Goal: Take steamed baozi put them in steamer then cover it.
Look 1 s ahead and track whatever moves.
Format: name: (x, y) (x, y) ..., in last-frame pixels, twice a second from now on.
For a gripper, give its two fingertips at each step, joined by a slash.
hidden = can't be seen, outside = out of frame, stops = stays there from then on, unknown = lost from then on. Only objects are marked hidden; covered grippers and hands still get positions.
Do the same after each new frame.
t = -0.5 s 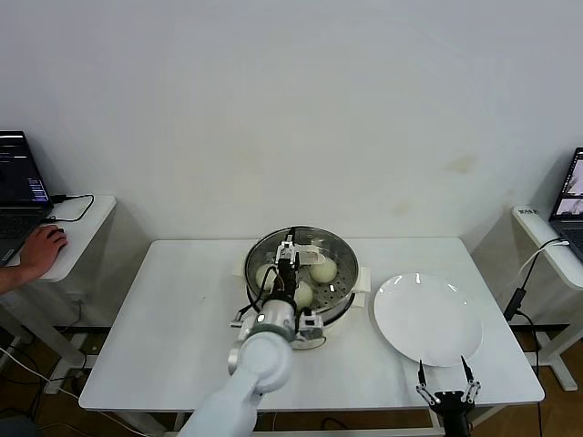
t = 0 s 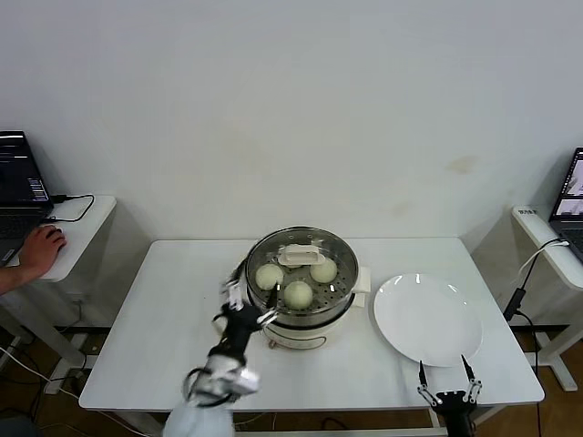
robot's left gripper: (254, 255)/(283, 279) (177, 325)/(220, 331) (165, 368)/(208, 366)
robot's right gripper: (467, 359)/(427, 362) (458, 359)/(419, 366) (436, 370)/(398, 379)

